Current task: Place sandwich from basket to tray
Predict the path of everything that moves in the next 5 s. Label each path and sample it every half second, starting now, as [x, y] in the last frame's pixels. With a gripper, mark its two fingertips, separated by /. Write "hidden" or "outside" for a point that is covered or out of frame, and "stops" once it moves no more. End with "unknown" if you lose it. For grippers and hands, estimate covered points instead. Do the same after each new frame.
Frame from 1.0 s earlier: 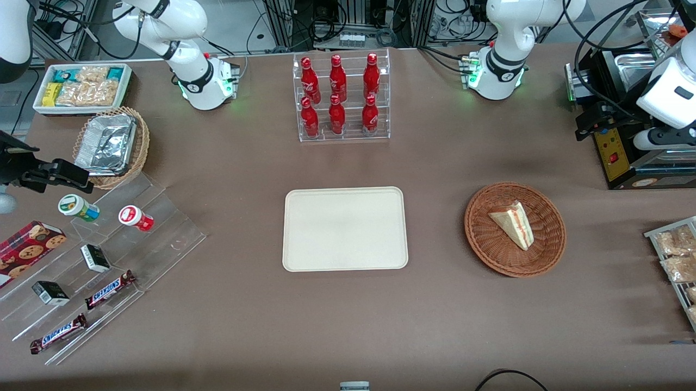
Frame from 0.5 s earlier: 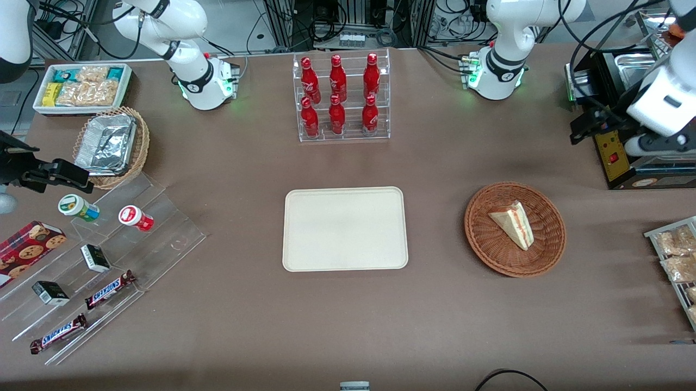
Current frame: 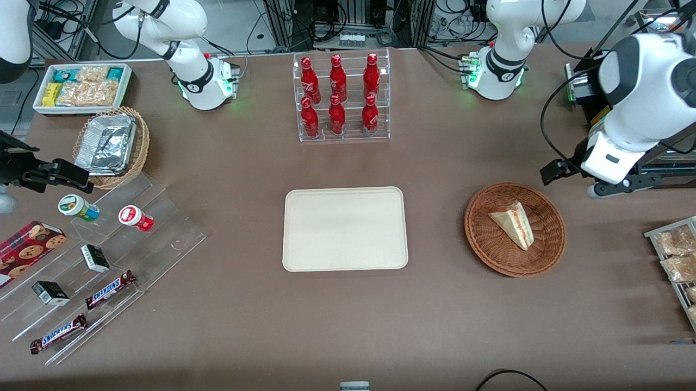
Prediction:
triangular sandwich: [514, 224] [514, 224] [514, 224] [514, 224] [514, 224] [511, 220] [451, 217] [404, 221] [388, 225] [372, 230] [369, 231]
gripper: [546, 182]/[580, 174] [532, 196]/[559, 181] [513, 213]/[537, 196] [503, 222]/[526, 206] [506, 222]/[518, 213] [511, 212]/[515, 209] [445, 202]/[450, 201] [399, 204]/[404, 204] [374, 210]/[379, 210] [372, 217]/[377, 218] [365, 222]/[377, 222]

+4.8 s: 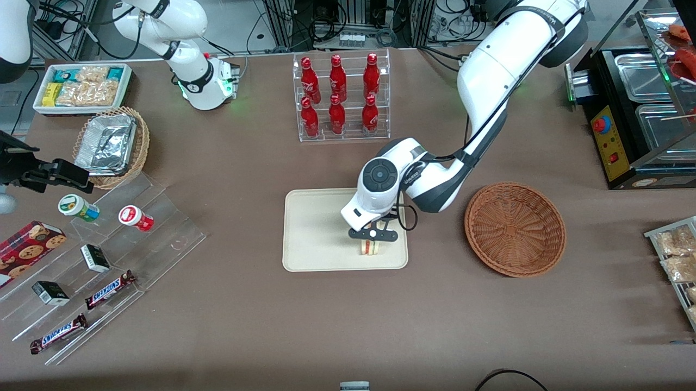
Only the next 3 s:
gripper: [369, 221]/[374, 221] [359, 223]/[381, 224] [370, 234]/[402, 232] [426, 243]/[462, 238] [488, 226]/[528, 222] [565, 175]/[610, 170] [573, 149]/[618, 144]

